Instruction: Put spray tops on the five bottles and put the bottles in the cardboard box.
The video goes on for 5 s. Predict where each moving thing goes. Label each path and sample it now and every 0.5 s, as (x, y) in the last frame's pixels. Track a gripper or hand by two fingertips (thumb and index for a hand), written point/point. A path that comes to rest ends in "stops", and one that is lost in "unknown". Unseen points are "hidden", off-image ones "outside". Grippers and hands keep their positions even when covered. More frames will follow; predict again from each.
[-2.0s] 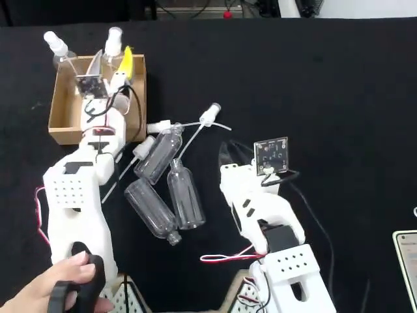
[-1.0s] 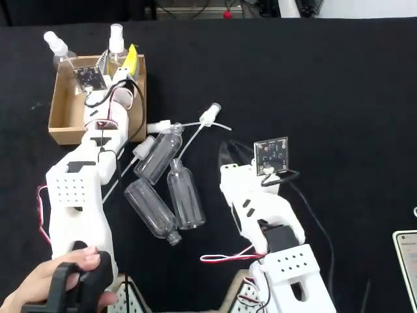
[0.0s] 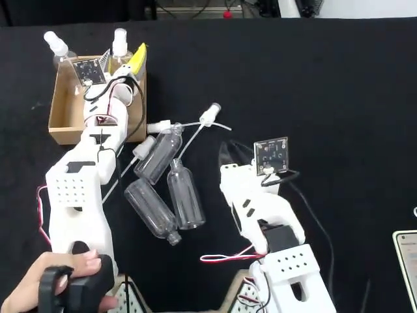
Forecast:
clear plastic bottle: (152, 210) (152, 210) (152, 210) (152, 210) (152, 210) (152, 210) (152, 210) (152, 210) (152, 210) (173, 210) (181, 210)
clear plastic bottle: (160, 155) (160, 155) (160, 155) (160, 155) (160, 155) (160, 155) (160, 155) (160, 155) (160, 155) (166, 152) (168, 151)
clear plastic bottle: (185, 195) (185, 195) (185, 195) (185, 195) (185, 195) (185, 195) (185, 195) (185, 195) (185, 195) (200, 192) (205, 190)
left gripper: (109, 49)/(144, 43) (108, 50)/(143, 44) (104, 52)/(141, 45) (100, 65)/(119, 61) (90, 79)/(97, 77) (77, 98)/(83, 95) (87, 144)/(93, 142) (134, 176)/(140, 174) (141, 215)/(147, 216) (166, 229)/(173, 231) (181, 219)/(189, 222)
right gripper: (223, 143)/(230, 140) (223, 143)/(230, 140) (223, 143)/(230, 140) (223, 143)/(230, 140) (223, 143)/(230, 140) (223, 143)/(230, 140) (221, 143)/(228, 140) (222, 144)/(229, 141) (229, 143)/(236, 140) (245, 140)/(252, 138) (263, 138)/(271, 137)
human hand: (100, 263)/(96, 252) (85, 281)/(81, 267) (74, 308)/(70, 294) outside outside outside outside outside outside outside outside

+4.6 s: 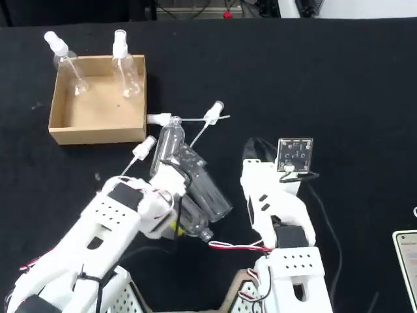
clear plastic bottle: (181, 210) (181, 210) (180, 210) (180, 210) (180, 214) (180, 217) (180, 217) (180, 217) (180, 217) (180, 218) (171, 223)
left gripper: (174, 230)/(182, 233) (183, 215)/(192, 219) (188, 202)/(196, 205) (174, 189)/(182, 189) (159, 185)/(167, 183) (146, 193)/(155, 192) (136, 209)/(143, 209) (148, 236)/(155, 237) (164, 236)/(176, 246) (180, 217)/(187, 245) (178, 213)/(180, 246)
right gripper: (250, 139)/(257, 138) (268, 137)/(275, 137) (278, 138)/(285, 138) (277, 140)/(284, 140) (277, 140)/(284, 140) (277, 140)/(284, 140) (276, 140)/(283, 140) (283, 141)/(290, 141) (287, 140)/(294, 141) stops

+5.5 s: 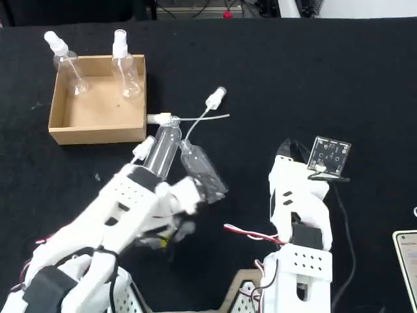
clear plastic bottle: (157, 231) (137, 230) (137, 237) (136, 237) (135, 236) (135, 235) (134, 234) (127, 224) (114, 206) (105, 196) (94, 189)
left gripper: (163, 218)/(164, 247) (140, 213)/(150, 237) (139, 220)/(157, 248) (139, 216)/(161, 239) (139, 212)/(164, 230) (140, 210)/(167, 227) (140, 211)/(167, 230) (133, 201)/(160, 218) (116, 183)/(146, 196) (100, 176)/(132, 181) (82, 172)/(116, 169)
right gripper: (287, 139)/(295, 140) (287, 139)/(295, 140) (287, 139)/(295, 140) (287, 139)/(295, 140) (287, 139)/(295, 140) (287, 139)/(295, 140) (287, 139)/(295, 140) (287, 139)/(295, 140) (276, 137)/(283, 137) (247, 132)/(254, 131) (209, 133)/(218, 129)

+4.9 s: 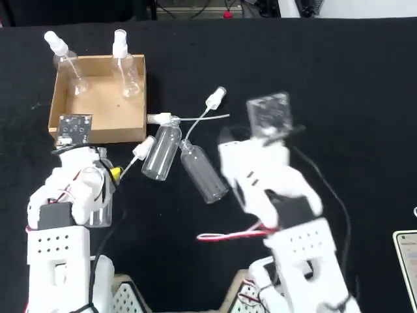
clear plastic bottle: (98, 188) (78, 192) (70, 194) (66, 195) stops
clear plastic bottle: (163, 150) (163, 150) (164, 150) (165, 150) (182, 151) (185, 151) stops
clear plastic bottle: (203, 172) (203, 172) (203, 172) (203, 172) (216, 170) stops
white spray top with tube: (131, 165) (131, 165) (131, 165) (131, 165) (137, 168) (138, 168) (138, 168) (146, 176) (177, 175) (247, 165) (273, 163)
white spray top with tube: (203, 116) (203, 116) (203, 116) (203, 116) (211, 117) stops
left gripper: (87, 171)/(121, 170) (62, 175)/(96, 167) (53, 178)/(86, 167) (48, 180)/(80, 168) stops
right gripper: (223, 128)/(231, 125) (153, 149)/(167, 143) (136, 151)/(154, 149) (133, 150)/(156, 151) (142, 153)/(169, 155) (142, 150)/(169, 154) (142, 151)/(167, 155) (145, 153)/(163, 155) (167, 146)/(180, 144) (234, 138)/(248, 135) (262, 140)/(275, 137)

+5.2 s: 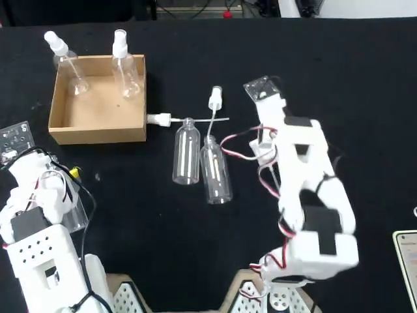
clear plastic bottle: (66, 195) (66, 195) (66, 195) (66, 195) (70, 192) (92, 180) (118, 179) (143, 180) (168, 181) (158, 176) (158, 169)
white spray top with tube: (269, 161) (268, 145) hidden hidden hidden (257, 129) (203, 103) (191, 102) (180, 100) stops
left gripper: (48, 180)/(79, 168) (48, 180)/(79, 168) (48, 180)/(79, 168) (48, 180)/(79, 168) (52, 176)/(84, 165) (75, 158)/(111, 156) (104, 156)/(139, 160) (134, 156)/(167, 167) (164, 156)/(195, 173) (149, 155)/(182, 166) (147, 146)/(181, 157)
right gripper: (257, 139)/(270, 135) (256, 128)/(269, 124) (253, 134)/(266, 131) (253, 133)/(265, 130) (256, 122)/(269, 119) (246, 99)/(263, 97) (186, 76)/(208, 72) (173, 75)/(196, 69) (160, 73)/(185, 65) stops

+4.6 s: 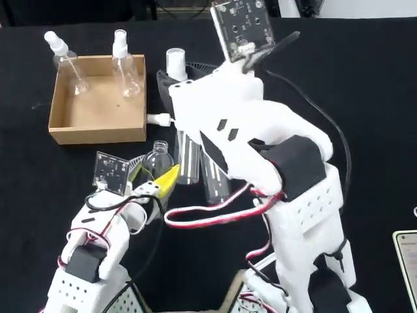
clear plastic bottle: (156, 175) (158, 168) (160, 157) (161, 150) (161, 148) stops
white spray top with tube: (179, 98) (179, 98) (172, 70) (167, 53) (164, 50) (162, 48) (160, 49) (157, 54) (154, 59) (153, 71) (156, 93)
left gripper: (146, 155)/(179, 164) (147, 143)/(181, 155) (145, 134)/(180, 142) (144, 127)/(180, 133) (143, 124)/(180, 131) (142, 122)/(180, 129) stops
right gripper: (160, 71)/(184, 63) (160, 70)/(185, 63) (156, 44)/(183, 37) (152, 28)/(181, 21) (149, 26)/(180, 19) (146, 25)/(179, 16) (144, 24)/(177, 15) (142, 26)/(175, 18) (140, 28)/(172, 20) (139, 39)/(169, 31) (139, 65)/(168, 56)

